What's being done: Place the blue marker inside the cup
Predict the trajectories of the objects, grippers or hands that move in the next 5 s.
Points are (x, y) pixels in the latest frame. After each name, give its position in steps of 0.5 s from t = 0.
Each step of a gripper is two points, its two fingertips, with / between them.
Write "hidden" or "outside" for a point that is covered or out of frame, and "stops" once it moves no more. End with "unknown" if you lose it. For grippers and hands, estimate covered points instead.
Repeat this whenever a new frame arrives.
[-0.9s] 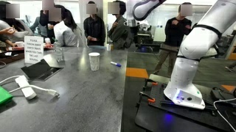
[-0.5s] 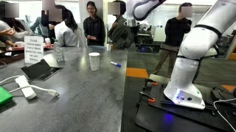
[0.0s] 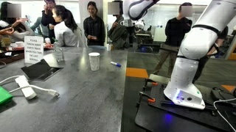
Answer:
blue marker: (116, 64) (116, 64) (116, 64) (116, 64) (116, 64) (116, 64) (116, 64) (115, 62) (111, 54) (107, 49) (105, 48)
gripper: (132, 43)/(131, 47) (123, 49)/(120, 52) (120, 54)/(118, 56) (120, 58)/(117, 61) (118, 59)/(115, 62) (116, 61)/(112, 64) (114, 62)/(112, 64) (112, 61)/(111, 61) (107, 52)/(106, 53) (103, 46)/(103, 46) (101, 46)/(101, 46)

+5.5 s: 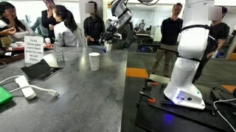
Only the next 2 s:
blue marker: (103, 47) (98, 45) (96, 47) (95, 50) hidden
gripper: (100, 43)/(101, 44) (96, 41)/(98, 42) (92, 42)/(94, 43) (94, 45)/(95, 46) (92, 46)/(95, 47)

